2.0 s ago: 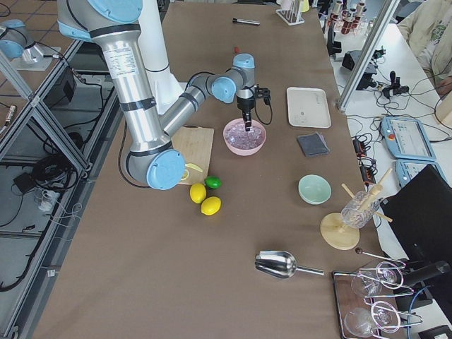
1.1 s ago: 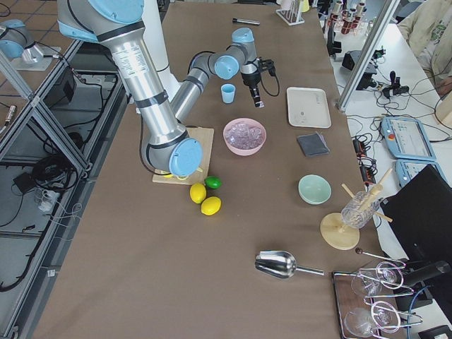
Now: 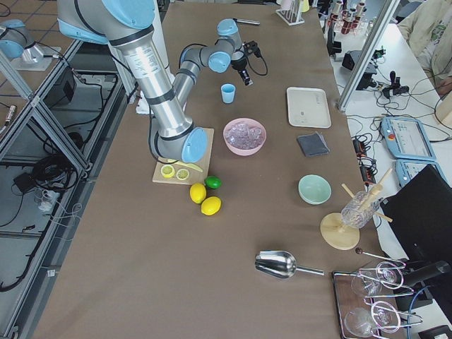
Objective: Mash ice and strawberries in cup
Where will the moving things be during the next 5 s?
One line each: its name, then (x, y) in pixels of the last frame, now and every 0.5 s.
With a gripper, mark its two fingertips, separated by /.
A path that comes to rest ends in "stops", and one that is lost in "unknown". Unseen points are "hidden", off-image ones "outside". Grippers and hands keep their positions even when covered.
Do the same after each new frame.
clear ice cube: (250, 83) (245, 81) (240, 80) (235, 79) (232, 83) hidden hidden hidden hidden hidden hidden
robot's left gripper: outside/(288, 1) outside/(288, 2) outside/(288, 2) outside/(287, 2) outside/(286, 2) outside/(286, 2) outside/(286, 2) outside/(286, 2) (287, 1)/(283, 4) (282, 12)/(278, 15) (276, 24)/(272, 28)
robot's right gripper: (245, 81)/(247, 84) (240, 80)/(242, 83) (236, 77)/(238, 80) (230, 78)/(233, 81) (228, 81)/(230, 84) (227, 83)/(230, 86) (225, 77)/(232, 86) (243, 75)/(250, 87) (270, 81)/(278, 94) (286, 103)/(293, 119) (290, 130)/(296, 148)

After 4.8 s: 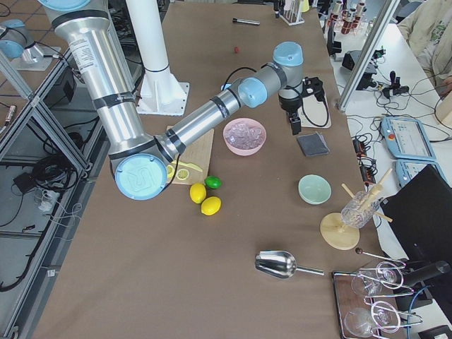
robot's left gripper: (279, 18)/(275, 21) (271, 30)/(266, 34) (259, 43)/(251, 47) (253, 48)/(244, 51) (250, 47)/(239, 48) (246, 45)/(235, 46) (244, 48)/(233, 49) (241, 51)/(231, 51) (238, 52)/(232, 52) (237, 52)/(233, 52) (243, 48)/(239, 48)
robot's right gripper: (289, 116)/(295, 134) (289, 140)/(296, 158) (290, 150)/(297, 169) (293, 162)/(299, 181) (294, 167)/(300, 186) (294, 169)/(301, 187) (293, 171)/(300, 189) (292, 173)/(298, 191) (290, 177)/(296, 195) stops

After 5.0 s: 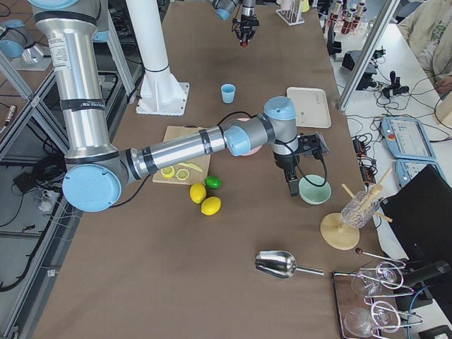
red strawberry: (244, 45) (253, 39) (254, 42) (251, 48) (241, 63) (230, 77) (232, 81) hidden hidden hidden hidden
robot's left gripper: (244, 47)/(239, 47) (253, 43)/(249, 43) (256, 43)/(251, 43) (250, 52)/(246, 52) (239, 68)/(235, 68) (229, 80)/(224, 80) (231, 85)/(227, 85) (232, 87)/(227, 87) (232, 86)/(225, 86) (239, 79)/(228, 79) (258, 55)/(248, 55)
robot's right gripper: (288, 176)/(294, 195) (287, 173)/(292, 192) (287, 172)/(293, 190) (287, 171)/(293, 190) (287, 171)/(294, 189) (288, 172)/(294, 190) (288, 172)/(295, 190) (288, 171)/(295, 189) (288, 172)/(294, 190) (288, 171)/(295, 189) (288, 166)/(295, 184)

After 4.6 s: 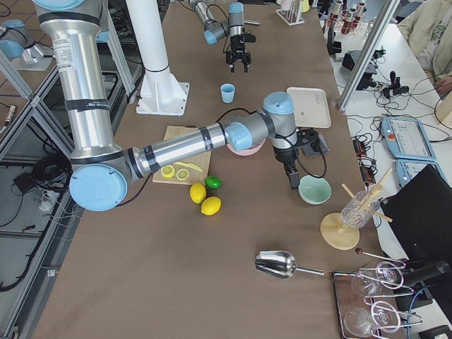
robot's left gripper: (243, 75)/(231, 75) (262, 49)/(252, 49) (276, 25)/(269, 26) (278, 12)/(273, 14) (274, 6)/(273, 8) (268, 6)/(268, 10) (262, 7)/(260, 13) (259, 14)/(256, 19) (256, 19)/(253, 24) stops
robot's right gripper: (288, 170)/(295, 188) (288, 165)/(296, 183) (285, 161)/(292, 179) (284, 158)/(291, 176) (283, 155)/(291, 172) (284, 150)/(293, 167) (284, 149)/(294, 165) stops

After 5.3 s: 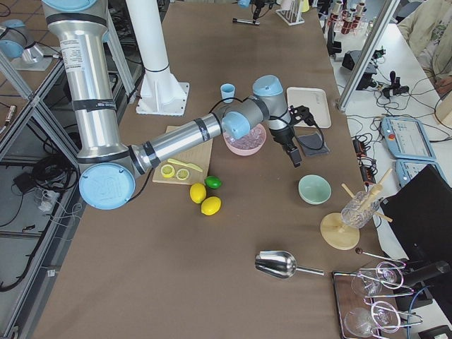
steel muddler with black tip: (246, 22) (246, 22) (246, 21) (254, 18) (261, 14) (267, 12) (272, 12) (276, 11) (272, 22) (264, 35) (264, 42)
robot's left gripper: (254, 21)/(251, 25) (253, 22)/(251, 27) (252, 25)/(251, 27) (256, 24)/(255, 26) (267, 18)/(266, 20) (276, 13)/(274, 14) (287, 8)/(284, 8) (287, 7)/(284, 7) (279, 23)/(275, 23) (270, 37)/(267, 35) (268, 43)/(264, 42)
robot's right gripper: (287, 151)/(297, 166) (287, 152)/(298, 166) (288, 152)/(298, 166) (288, 152)/(299, 166) (288, 147)/(299, 161) (287, 149)/(297, 164) (288, 156)/(297, 171) (286, 163)/(294, 178) (286, 173)/(293, 189) (284, 189)/(290, 207) (282, 197)/(286, 215)

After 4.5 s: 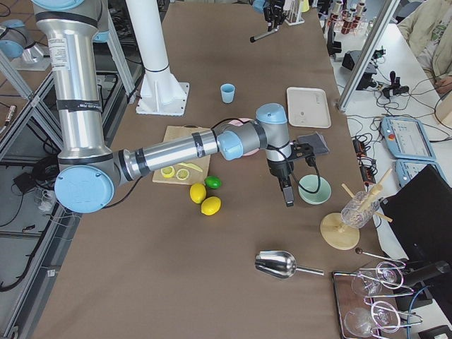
steel muddler with black tip: (264, 35) (264, 41) (264, 48) (259, 52) (250, 54) (247, 58) (242, 63) (233, 68) (235, 69) (236, 70) (237, 72)
robot's left gripper: (271, 36)/(267, 35) (267, 43)/(263, 41) (275, 48)/(271, 48) (268, 48)/(265, 47) (258, 51)/(254, 49) (254, 51)/(250, 50) (247, 57)/(242, 55) (238, 62)/(233, 60) (240, 63)/(235, 62) stops
robot's right gripper: (285, 188)/(290, 206) (282, 197)/(286, 215) (284, 194)/(289, 212) (290, 189)/(295, 207) (292, 187)/(298, 204) stops

